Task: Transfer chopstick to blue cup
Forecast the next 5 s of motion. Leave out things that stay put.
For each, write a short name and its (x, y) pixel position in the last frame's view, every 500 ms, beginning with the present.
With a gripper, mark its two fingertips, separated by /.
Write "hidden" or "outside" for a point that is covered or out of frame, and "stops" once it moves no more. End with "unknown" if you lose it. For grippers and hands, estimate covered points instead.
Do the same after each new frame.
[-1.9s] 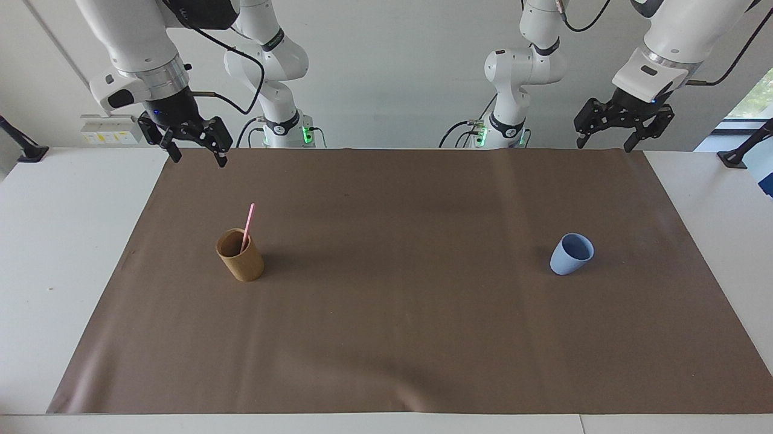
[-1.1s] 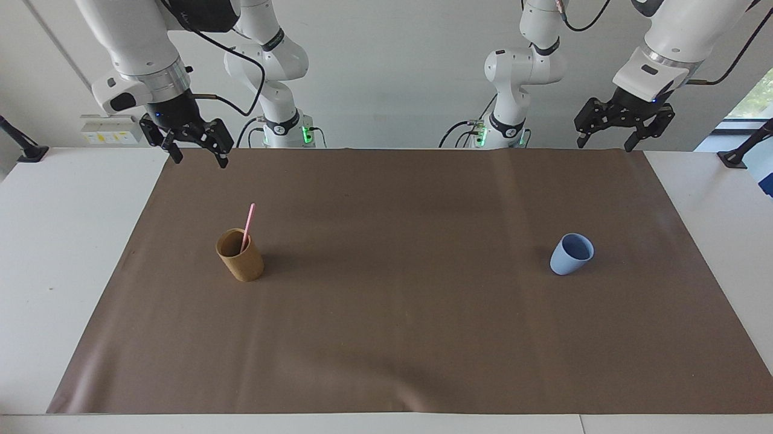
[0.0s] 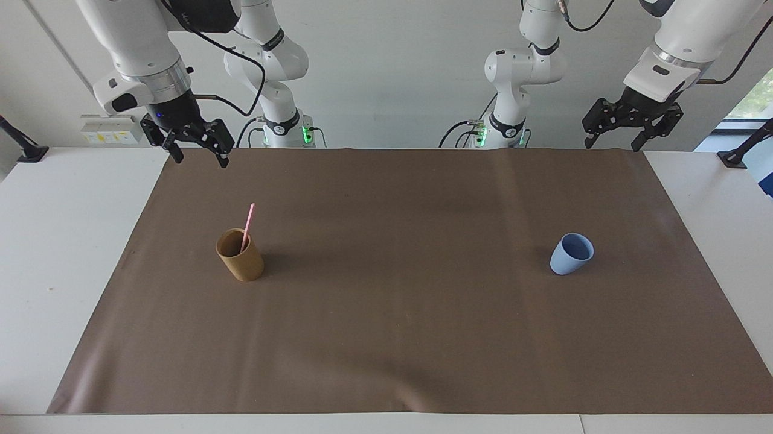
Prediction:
blue cup: (571, 254) (571, 254) (571, 254) (571, 254) (571, 254) (571, 254) (571, 254) (571, 254) (571, 254) (554, 247) (491, 234)
robot's left gripper: (591, 145)/(634, 148) (591, 145)/(634, 148) (590, 145)/(634, 148) (591, 150)/(635, 153) (604, 199)/(646, 202) (583, 232)/(621, 234) (577, 254)/(611, 255) (572, 257)/(601, 258) (580, 259)/(586, 260) (578, 253)/(580, 253) (494, 239)/(495, 239)
robot's right gripper: (182, 160)/(225, 165) (182, 160)/(225, 165) (183, 160)/(225, 165) (183, 160)/(225, 165) (182, 160)/(225, 165) (182, 161)/(224, 166) (183, 161)/(224, 166) (183, 161)/(225, 166) (183, 161)/(225, 166) (182, 161)/(223, 165) (214, 196)/(245, 208)

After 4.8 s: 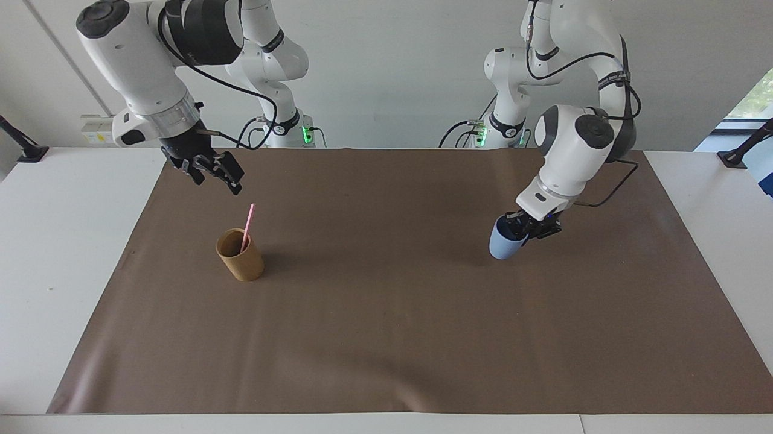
blue cup: (508, 237) (451, 225) (416, 223) (393, 221) stops
pink chopstick: (245, 237) (245, 237) (245, 237) (245, 237) (246, 237) (246, 235) (245, 232) (236, 217) (256, 185) (317, 173) (364, 178)
robot's left gripper: (521, 244)/(523, 244) (442, 225)/(443, 225) (410, 225)/(411, 225) (403, 226)/(404, 226) (394, 225)/(413, 226) (402, 213)/(435, 215) (461, 206)/(496, 208) (528, 190)/(566, 195) (575, 166)/(618, 169) (584, 157)/(629, 160) (584, 157)/(628, 159)
robot's right gripper: (201, 181)/(236, 190) (233, 218)/(259, 233) (234, 217)/(257, 234) (245, 218)/(260, 229) (250, 221)/(256, 225) (250, 220)/(252, 222) (244, 216)/(246, 218) (243, 193)/(245, 195) (245, 142)/(248, 143) (343, 135)/(346, 136) (399, 145)/(402, 146)

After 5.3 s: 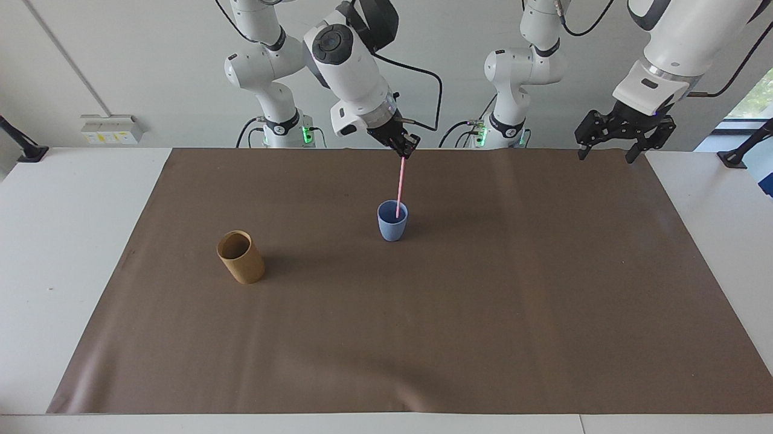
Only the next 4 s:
pink chopstick: (401, 184) (399, 188) (401, 195) (403, 204) stops
robot's right gripper: (405, 154)/(408, 155) (402, 154)/(405, 155) (403, 170)/(405, 171) (398, 177)/(412, 186) (369, 178)/(399, 187) (300, 178)/(338, 184) (263, 145)/(304, 151) (189, 125)/(233, 129) (188, 141)/(231, 148)

